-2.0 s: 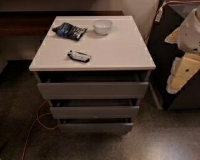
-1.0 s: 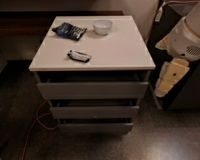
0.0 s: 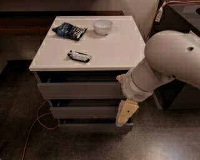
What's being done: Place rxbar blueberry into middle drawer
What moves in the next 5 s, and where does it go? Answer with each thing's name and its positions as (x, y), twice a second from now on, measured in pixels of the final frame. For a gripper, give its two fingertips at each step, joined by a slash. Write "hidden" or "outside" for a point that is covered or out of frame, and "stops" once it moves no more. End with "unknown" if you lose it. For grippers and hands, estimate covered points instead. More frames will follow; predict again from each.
robot gripper with tan fingers: (119, 125)/(117, 78) (111, 135)/(109, 91) (101, 140)/(99, 102) (100, 140)/(98, 102) (98, 139)/(97, 104) (98, 137)/(96, 105) (97, 133)/(93, 104) (97, 129)/(93, 102) (96, 124)/(93, 103) (95, 119)/(93, 106) (94, 113)/(93, 108)

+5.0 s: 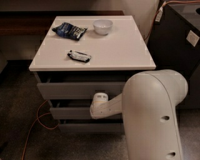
gray middle drawer: (95, 109) (95, 111) (94, 113) (94, 116) (94, 118) stops
robot gripper with tan fingers: (94, 113)/(93, 108) (94, 115)/(94, 111) (94, 120)/(94, 115) (95, 125)/(94, 120) (95, 129)/(94, 125) (95, 131)/(94, 126) stops

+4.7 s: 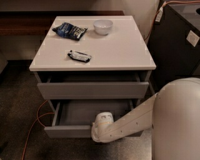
robot gripper with tan fingers: (95, 131)/(94, 126) (95, 131)/(94, 126) (95, 131)/(94, 126) (95, 131)/(94, 126) (95, 136)/(94, 126) (95, 147)/(94, 124) (95, 151)/(95, 120) (94, 146)/(95, 119) (92, 140)/(93, 125) (92, 137)/(92, 130) (92, 137)/(92, 130)

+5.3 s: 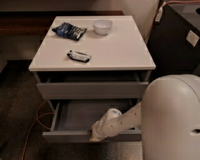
robot gripper with tan fingers: (92, 138)/(92, 131) (92, 140)/(92, 132) (92, 142)/(92, 133) (91, 143)/(91, 134) (91, 144)/(91, 135) (91, 144)/(91, 135) (91, 144)/(91, 135) (90, 146)/(90, 134) (90, 152)/(90, 132) (90, 158)/(89, 130) (90, 159)/(90, 128)

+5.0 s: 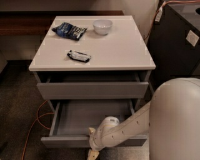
robot gripper with tan fingers: (90, 159)/(90, 128) (89, 159)/(90, 126) (87, 158)/(90, 120) (86, 154)/(87, 115) (85, 151)/(84, 111) (85, 151)/(84, 112) (83, 150)/(82, 110) (83, 144)/(82, 102) (83, 138)/(81, 94) (84, 127)/(82, 82) (85, 117)/(83, 71)

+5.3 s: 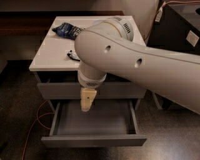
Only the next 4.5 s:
gray middle drawer: (94, 123) (94, 123) (94, 123) (94, 130) (94, 132) stops
robot gripper with tan fingers: (85, 110)/(84, 63) (90, 98)/(92, 53) (95, 90)/(100, 45) (95, 90)/(100, 45) (93, 88)/(100, 47) (89, 85)/(99, 49) (84, 81)/(95, 50) (80, 77)/(91, 50) (77, 73)/(87, 53) (76, 70)/(84, 56)

